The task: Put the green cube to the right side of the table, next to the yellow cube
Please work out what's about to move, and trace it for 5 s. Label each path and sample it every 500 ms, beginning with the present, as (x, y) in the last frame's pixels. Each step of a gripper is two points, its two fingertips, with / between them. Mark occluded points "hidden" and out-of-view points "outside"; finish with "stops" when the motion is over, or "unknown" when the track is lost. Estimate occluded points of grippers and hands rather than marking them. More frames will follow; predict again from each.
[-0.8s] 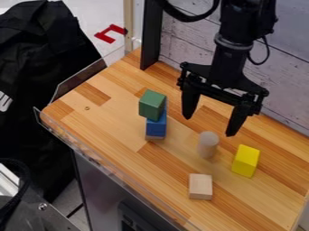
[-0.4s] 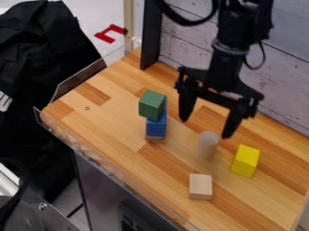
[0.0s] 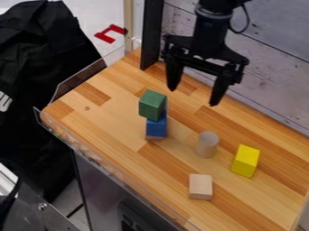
green cube: (153, 105) (153, 105) (153, 105) (153, 105) (153, 105) (153, 103) (211, 96) (258, 129) (284, 157) (278, 173) (275, 178)
black robot gripper: (172, 90)/(212, 106) (158, 94)/(197, 109) (144, 97)/(182, 112) (132, 102)/(169, 116) (133, 109)/(163, 120) (134, 112)/(160, 121) (191, 103)/(220, 115) (237, 135)/(266, 150) (263, 161)/(291, 178) (258, 176)/(286, 193) (254, 175)/(284, 193)

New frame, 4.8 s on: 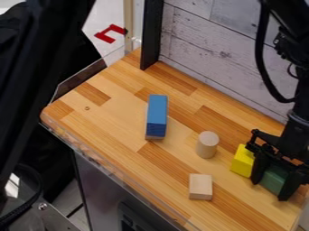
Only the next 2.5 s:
yellow cube: (245, 161) (241, 158) (238, 156) stops
black robot gripper: (254, 183)/(282, 200) (254, 163)/(288, 183) (254, 143)/(293, 165) (232, 129)/(273, 151) (213, 121)/(255, 141) (203, 116)/(245, 134)

